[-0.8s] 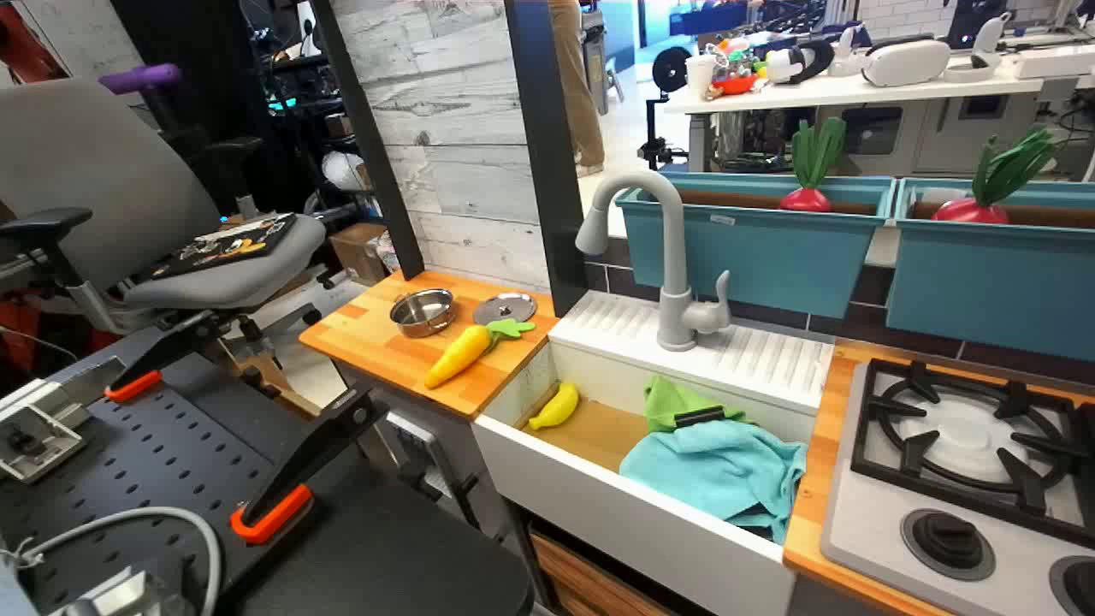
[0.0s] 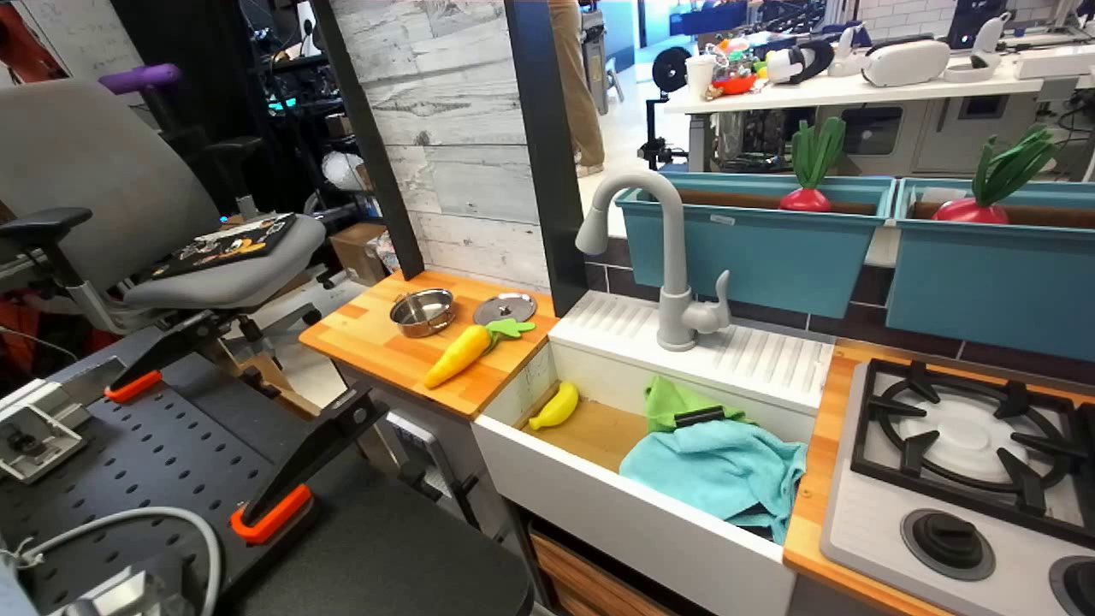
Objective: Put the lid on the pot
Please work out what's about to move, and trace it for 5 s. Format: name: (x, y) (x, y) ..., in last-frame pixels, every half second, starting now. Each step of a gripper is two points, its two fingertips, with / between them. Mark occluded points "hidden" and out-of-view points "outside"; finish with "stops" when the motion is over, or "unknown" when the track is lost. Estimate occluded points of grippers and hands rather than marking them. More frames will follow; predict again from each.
gripper: outside outside outside (312, 57)/(252, 44) (406, 176)/(360, 153) (465, 248)/(426, 220) (505, 291)/(471, 262) (514, 312)/(483, 284) (511, 325)/(482, 298) (505, 312)/(474, 288) (509, 303)/(480, 282)

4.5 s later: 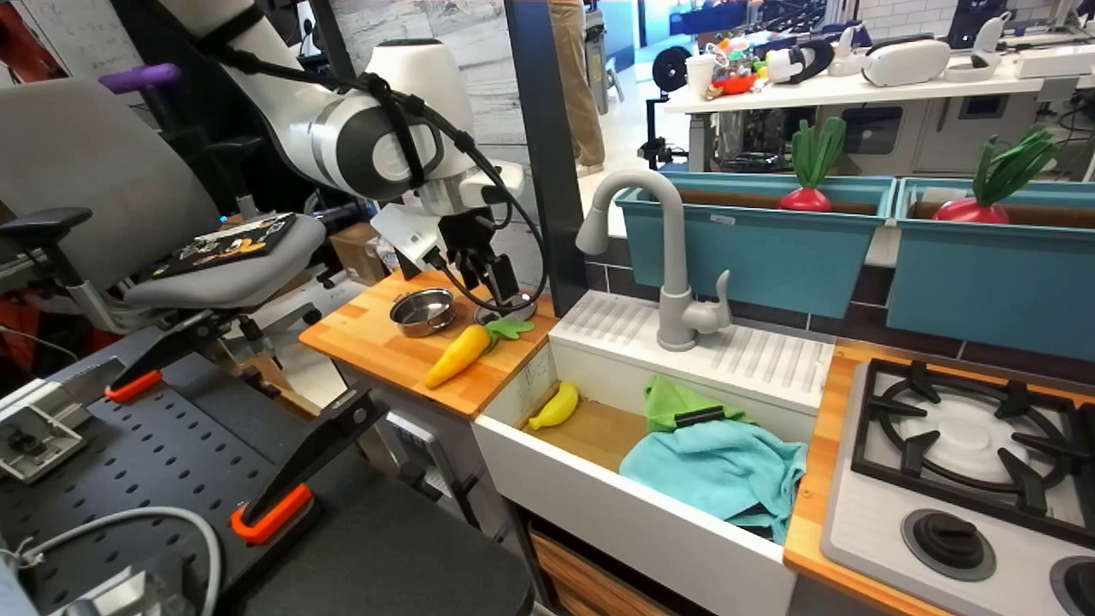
round metal pot lid: (505, 310) (507, 310) (509, 311) (511, 311) (510, 308) (492, 291) (465, 275) (440, 285) (426, 296) (420, 304) (420, 306)
gripper: (505, 313)/(474, 289) (509, 303)/(479, 281) (511, 315)/(494, 305) (514, 310)/(502, 304) (512, 306)/(505, 302) (504, 285)/(496, 281) (470, 276)/(462, 272) (443, 284)/(435, 282) (431, 293)/(422, 291) (424, 303)/(415, 301) (427, 304)/(418, 302)

